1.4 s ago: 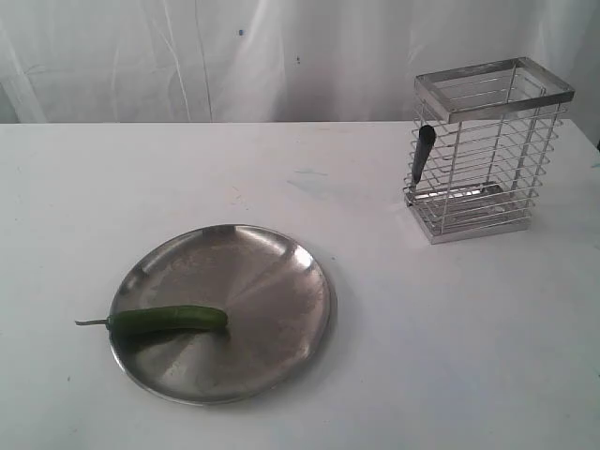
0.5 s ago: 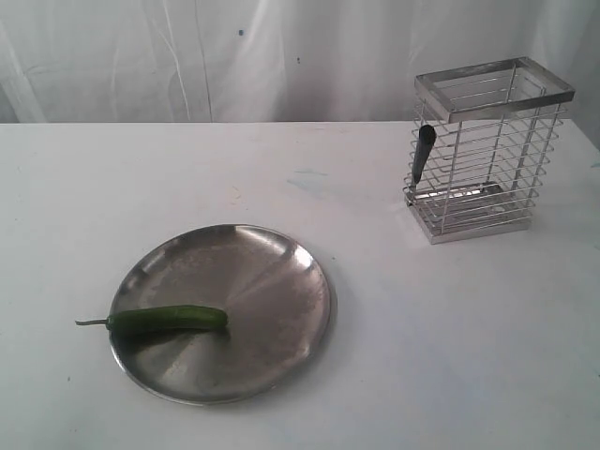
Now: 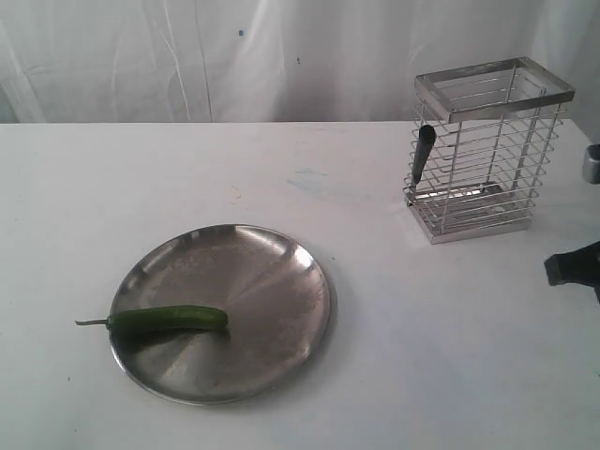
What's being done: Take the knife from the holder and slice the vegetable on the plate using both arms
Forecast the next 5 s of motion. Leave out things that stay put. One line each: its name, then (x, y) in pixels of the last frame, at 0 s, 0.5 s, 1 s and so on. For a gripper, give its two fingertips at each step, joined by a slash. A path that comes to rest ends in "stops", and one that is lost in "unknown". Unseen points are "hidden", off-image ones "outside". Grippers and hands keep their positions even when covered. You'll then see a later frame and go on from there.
black-handled knife: (420, 164) (420, 164) (420, 164) (420, 164) (420, 164) (428, 144) (437, 125) (429, 116) (358, 151) (322, 199) (317, 237)
wire knife holder: (486, 152) (486, 152) (486, 152) (486, 152) (486, 152) (478, 153) (471, 154) (465, 155) stops
robot's right gripper: (595, 301)/(595, 301) (459, 213)/(459, 213) (411, 153)/(449, 144) (389, 148)/(430, 139) (395, 151)/(422, 145) (402, 144)/(420, 139) (421, 92)/(438, 87) (465, 46)/(486, 42) (408, 95)/(424, 104) (369, 148)/(381, 159) (347, 179)/(361, 179)

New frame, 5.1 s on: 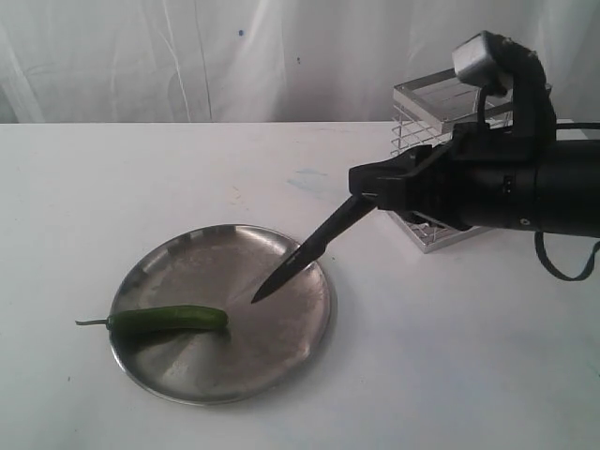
black-handled knife: (317, 244) (310, 260) (304, 275) (307, 267) (312, 245) (306, 229) (286, 245) (278, 258) (289, 279) stops
robot's right gripper: (347, 181)/(361, 180) (345, 172)/(359, 172) (350, 200)/(363, 209) (330, 196)/(341, 206) (352, 191)/(362, 201) (363, 163)/(372, 175) (333, 202)/(341, 213) (325, 211)/(335, 221) (329, 242)/(357, 254) (333, 220)/(362, 223) (324, 241)/(339, 235)

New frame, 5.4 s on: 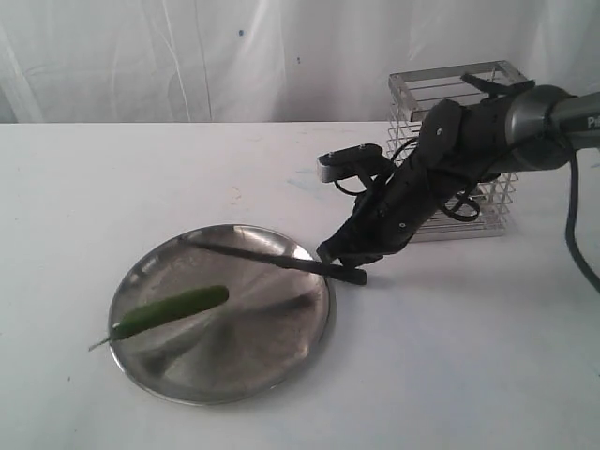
black-handled knife: (280, 261) (290, 255) (290, 255) (290, 255) (290, 255) (290, 255) (290, 255) (292, 240) (296, 214) (282, 236) (289, 231)
green cucumber: (167, 312) (186, 350) stops
wire knife holder: (460, 152) (460, 152) (460, 152) (467, 151) (477, 150) stops
robot's right gripper: (341, 268)/(347, 266) (345, 264)/(345, 264) (326, 243)/(347, 236) (352, 223)/(386, 222) (341, 216)/(370, 220) (331, 260)/(358, 261) (320, 283)/(346, 286) (320, 291)/(335, 293) (324, 284)/(333, 285) (361, 303)/(378, 293) (353, 306)/(370, 294)

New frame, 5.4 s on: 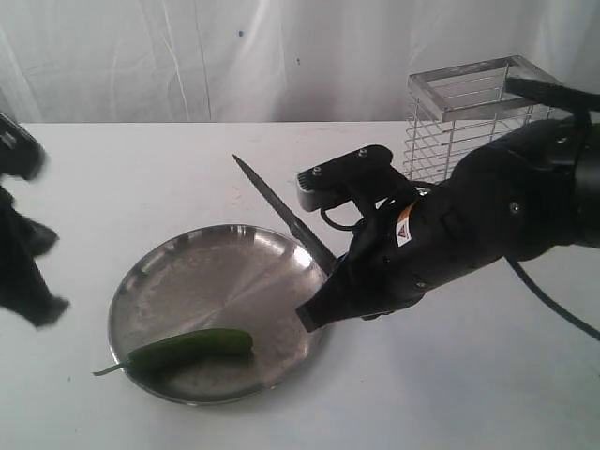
black-handled knife: (295, 227) (322, 235) (320, 227) (320, 227) (320, 225) (320, 225) (320, 225) (317, 223) (316, 231) (310, 246) (288, 275)
green cucumber: (186, 350) (186, 350) (186, 350) (186, 350) (186, 350) (184, 350) (193, 337) (206, 293) (208, 283) stops
round steel plate: (221, 314) (221, 314) (221, 314) (221, 314) (221, 314) (222, 313) (227, 303) (225, 295) stops
robot's left gripper: (41, 231)/(45, 234) (180, 324)/(180, 329) (192, 300)/(187, 377) (178, 289)/(189, 334) (167, 299)/(169, 359) (167, 314)/(168, 358) (166, 328)/(168, 357) (191, 277)/(203, 298) (180, 273)/(200, 299) (209, 201)/(212, 203) (218, 203)/(221, 204)
robot's right gripper: (335, 304)/(350, 294) (350, 311)/(367, 304) (348, 302)/(364, 296) (348, 303)/(365, 296) (348, 303)/(364, 296) (345, 303)/(362, 297) (344, 303)/(361, 297) (339, 295)/(356, 290) (341, 304)/(358, 298) (321, 317)/(338, 314) (295, 345)/(313, 341)

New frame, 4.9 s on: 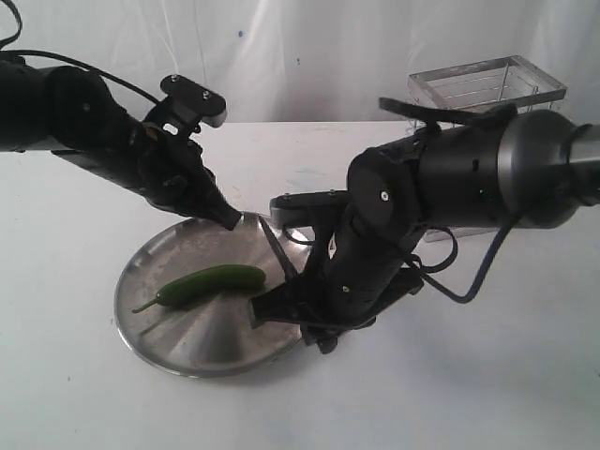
black-handled knife: (290, 273) (283, 282) (274, 293) (273, 297) (273, 296) (275, 292) (281, 297) (275, 289) (270, 284) stops
robot's left gripper: (220, 203)/(223, 205) (232, 207)/(235, 208) (239, 226)/(241, 227) (249, 226)/(252, 226) (263, 240)/(266, 241) (260, 243)/(262, 244) (260, 242)/(262, 243) (260, 242)/(262, 243) (260, 242)/(262, 243) (258, 218)/(261, 219) (258, 218)/(261, 219)
robot's right gripper: (301, 343)/(319, 339) (293, 352)/(312, 347) (289, 366)/(308, 361) (288, 369)/(307, 364) (285, 367)/(303, 362) (293, 361)/(311, 356) (299, 369)/(317, 363) (287, 358)/(306, 353) (291, 349)/(310, 345) (279, 353)/(297, 349) (280, 350)/(298, 345)

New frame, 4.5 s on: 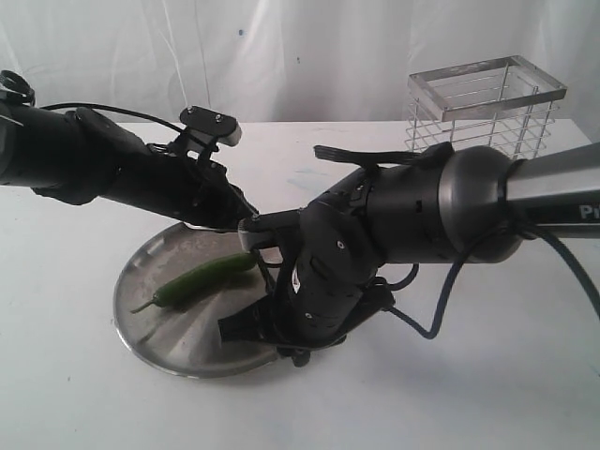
black-handled knife: (267, 282) (266, 284) (265, 285) (266, 286) (266, 288) (270, 294) (274, 301) (277, 308) (279, 315) stops
green cucumber: (203, 279) (205, 281) (206, 283) (206, 283) (206, 283) (207, 286) (207, 289) (207, 291) stops
robot's left gripper: (258, 218)/(261, 219) (258, 218)/(261, 219) (258, 218)/(261, 219) (258, 218)/(260, 219) (257, 234)/(260, 235) (255, 248)/(257, 249) (253, 255)/(255, 256) (254, 257)/(256, 258) (268, 202)/(270, 203) (264, 253)/(266, 254) (258, 261)/(261, 262)
robot's right gripper: (280, 355)/(299, 351) (279, 349)/(298, 345) (281, 355)/(299, 350) (280, 357)/(298, 352) (282, 358)/(300, 353) (283, 364)/(301, 358) (284, 365)/(302, 360) (298, 387)/(316, 380) (303, 400)/(321, 392) (297, 399)/(315, 393) (301, 395)/(319, 388)

